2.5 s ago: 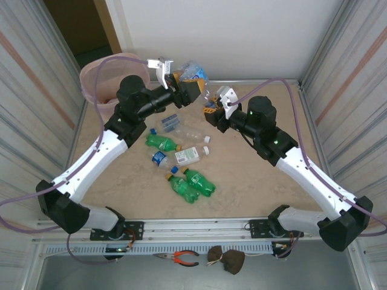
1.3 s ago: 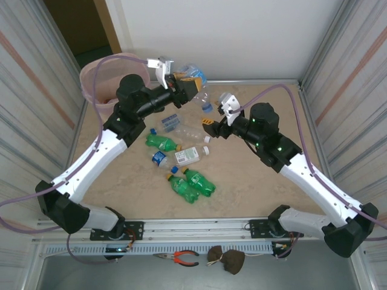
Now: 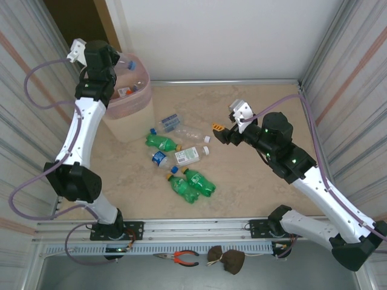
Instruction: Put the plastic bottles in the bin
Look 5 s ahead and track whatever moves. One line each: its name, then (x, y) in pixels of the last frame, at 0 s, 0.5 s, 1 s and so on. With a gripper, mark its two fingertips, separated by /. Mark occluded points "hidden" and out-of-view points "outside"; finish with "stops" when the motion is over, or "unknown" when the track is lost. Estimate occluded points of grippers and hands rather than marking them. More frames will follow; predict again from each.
clear bottle with light blue label: (115, 61) (118, 74) (119, 78) (119, 79) (120, 80) (120, 82) (119, 84) (119, 86) stops
clear unlabelled bottle with white cap: (192, 134) (192, 134) (192, 134) (192, 134) (192, 134) (192, 134) (192, 134) (192, 134) (196, 132) (200, 129) (206, 121)
robot's left gripper: (101, 57)/(105, 49) (105, 66)/(109, 59) (113, 81)/(118, 71) (112, 82)/(122, 64) (102, 71)/(113, 52) (111, 75)/(125, 61) (121, 92)/(135, 81) (125, 106)/(138, 96) (133, 107)/(146, 98) (136, 108)/(149, 98) (142, 107)/(155, 98)
robot's right gripper: (214, 123)/(229, 108) (216, 124)/(231, 109) (217, 125)/(232, 110) (218, 126)/(233, 111) (218, 126)/(233, 111) (206, 135)/(218, 120) (196, 143)/(203, 129) (187, 136)/(193, 124) (190, 138)/(195, 127) (198, 137)/(202, 128) (214, 138)/(220, 131)

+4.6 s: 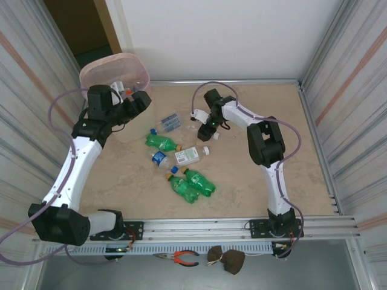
clear unlabelled bottle with white cap: (201, 129) (208, 119) (215, 110) (218, 103) (215, 103) (210, 105) (209, 106) (207, 105) (197, 99) (164, 88) (131, 77)
robot's left gripper: (137, 109)/(150, 99) (143, 105)/(156, 97) (165, 93)/(173, 93) (186, 85)/(190, 98) (215, 94)/(213, 113) (216, 99)/(212, 116) (216, 100)/(213, 115) (216, 100)/(213, 115) (202, 85)/(205, 97) (132, 61)/(144, 66) (95, 55)/(110, 56)
robot's right gripper: (201, 138)/(205, 129) (216, 136)/(222, 129) (217, 122)/(224, 115) (218, 111)/(223, 103) (212, 120)/(214, 109) (209, 123)/(210, 111) (209, 124)/(210, 111) (209, 126)/(212, 109) (215, 131)/(222, 113) (215, 131)/(223, 114) (212, 131)/(219, 114)

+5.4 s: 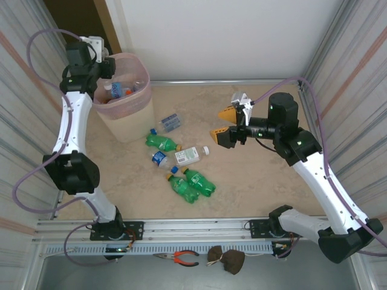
clear unlabelled bottle with white cap: (105, 68) (104, 76) (103, 81) (104, 83) stops
robot's left gripper: (96, 60)/(110, 61) (96, 66)/(108, 68) (100, 76)/(112, 78) (99, 77)/(117, 79) (95, 60)/(115, 63) (106, 57)/(116, 58) (114, 71)/(121, 72) (115, 73)/(123, 74) (110, 60)/(119, 61) (128, 81)/(138, 83) (149, 119)/(159, 121)
robot's right gripper: (211, 132)/(218, 116) (211, 135)/(218, 119) (212, 138)/(219, 123) (213, 138)/(220, 123) (215, 139)/(222, 123) (215, 139)/(222, 123) (212, 138)/(220, 123) (213, 139)/(220, 123) (213, 139)/(220, 123) (213, 140)/(220, 124) (211, 144)/(218, 128)

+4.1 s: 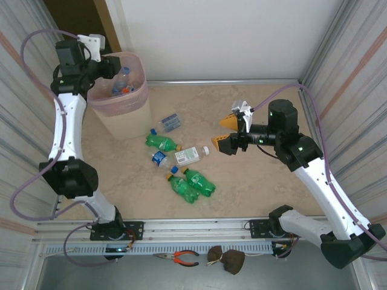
small bottle with dark blue label: (162, 160) (162, 160) (162, 160) (162, 160) (162, 160) (162, 161) (160, 163) (160, 158) (154, 133) (147, 103) (140, 74)
robot's left gripper: (110, 59)/(119, 60) (135, 89)/(144, 91) (151, 128)/(162, 129) (149, 155)/(164, 151) (154, 161)/(167, 153) (158, 170)/(170, 160) (158, 173)/(169, 165) (158, 167)/(169, 159) (160, 150)/(170, 145) (168, 120)/(179, 120) (138, 84)/(150, 83)
robot's right gripper: (213, 139)/(220, 124) (212, 140)/(220, 125) (211, 145)/(217, 129) (211, 148)/(217, 133) (213, 148)/(218, 133) (214, 148)/(220, 134) (214, 149)/(220, 134) (214, 149)/(220, 134) (212, 149)/(218, 134) (209, 144)/(216, 129) (207, 144)/(214, 128)

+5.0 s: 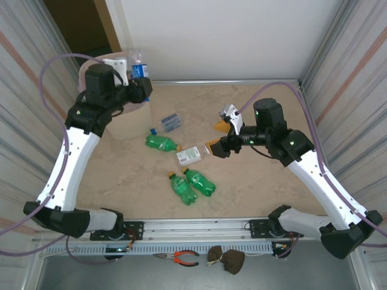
small bottle with dark blue label: (140, 74) (119, 74) (102, 77) (103, 87) (102, 90) (101, 91) (99, 93) stops
robot's left gripper: (137, 83)/(150, 83) (103, 70)/(117, 70) (96, 82)/(108, 83) (99, 91)/(111, 92) (96, 92)/(110, 92) (93, 92)/(112, 91) (94, 82)/(105, 81) (94, 88)/(101, 88) (96, 85)/(104, 85) (100, 82)/(110, 81) (112, 101)/(124, 98)
robot's right gripper: (207, 144)/(214, 128) (203, 145)/(211, 129) (203, 145)/(211, 130) (203, 145)/(211, 130) (203, 146)/(211, 130) (204, 147)/(212, 131) (204, 147)/(212, 130) (204, 147)/(212, 130) (204, 147)/(212, 130) (200, 153)/(208, 136) (204, 164)/(205, 146)

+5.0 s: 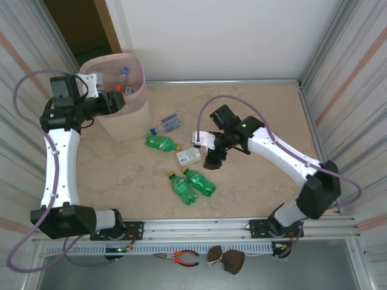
clear bottle with white label: (192, 155) (192, 155) (192, 156) (192, 156) (195, 158) (200, 153) (202, 130) (203, 107) (201, 102) (201, 102) (192, 97)
robot's left gripper: (112, 100)/(124, 98) (108, 107)/(126, 105) (106, 107)/(127, 106) (108, 107)/(128, 107) (110, 108)/(129, 107) (115, 112)/(132, 108) (137, 108)/(149, 103) (178, 104)/(191, 103) (191, 104)/(206, 104) (196, 102)/(204, 102) (195, 103)/(201, 103)
robot's right gripper: (204, 164)/(205, 146) (208, 159)/(206, 144) (205, 159)/(202, 145) (206, 159)/(205, 148) (207, 159)/(206, 151) (217, 160)/(219, 153) (211, 138)/(217, 134) (204, 123)/(211, 121) (199, 124)/(206, 122) (199, 124)/(206, 122) (199, 125)/(211, 121)

